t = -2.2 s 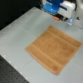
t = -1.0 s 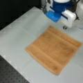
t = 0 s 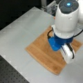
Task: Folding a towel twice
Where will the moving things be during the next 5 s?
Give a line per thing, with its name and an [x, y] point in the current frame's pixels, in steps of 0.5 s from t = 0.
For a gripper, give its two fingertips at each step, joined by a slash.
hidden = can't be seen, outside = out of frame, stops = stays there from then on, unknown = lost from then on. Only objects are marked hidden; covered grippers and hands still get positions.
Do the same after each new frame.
gripper: [59, 48]/[64, 59] [58, 56]/[64, 68] [60, 61]/[64, 74] [58, 65]/[62, 78] [55, 66]/[59, 78] [56, 67]/[60, 79] [56, 67]/[60, 79] [55, 68]/[59, 80] [54, 68]/[58, 80] [55, 68]/[58, 80] [56, 71]/[58, 77]

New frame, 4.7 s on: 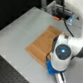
brown towel: [54, 50] [54, 50] [54, 50] [55, 48] [55, 46] [56, 44] [58, 43] [59, 43] [60, 42] stops
gripper: [55, 68]/[58, 80] [56, 71]/[57, 75] [57, 72]/[57, 72] [58, 66]/[58, 66] [59, 59]/[59, 60] [65, 51]/[65, 51] [74, 48]/[75, 49] [76, 44]/[77, 44] [77, 38]/[77, 38] [79, 39]/[79, 40] [78, 38]/[80, 45]

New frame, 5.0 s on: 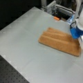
gripper: [78, 38]/[80, 45] [79, 36]/[82, 45] [81, 33]/outside [79, 38]/[82, 46] [76, 45]/[82, 54] [75, 47]/[81, 56] [75, 47]/[82, 57] [75, 49]/[82, 58] [74, 50]/[81, 60] [74, 51]/[81, 60] [75, 52]/[79, 59]

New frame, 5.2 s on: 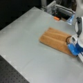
brown towel: [61, 42] [61, 42] [60, 41] [59, 40] [57, 39] [56, 38] [55, 37] [53, 36] [53, 36] [52, 36] [52, 36]
gripper: [75, 53]/[78, 57] [76, 55]/[77, 55] [77, 50]/[77, 51] [72, 46]/[73, 47] [69, 41]/[70, 41] [63, 36]/[64, 36] [56, 34]/[57, 34] [51, 32]/[52, 32] [48, 33]/[48, 34] [45, 35]/[46, 35] [45, 37]/[46, 37]

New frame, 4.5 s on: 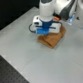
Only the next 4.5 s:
gripper: [45, 35]/[46, 35] [45, 37]/[46, 37] [45, 38]/[45, 38] [44, 38]/[45, 38] [44, 38]/[44, 38] [41, 37]/[46, 37] [38, 34]/[47, 35] [38, 29]/[47, 30] [41, 25]/[51, 25] [48, 23]/[58, 25]

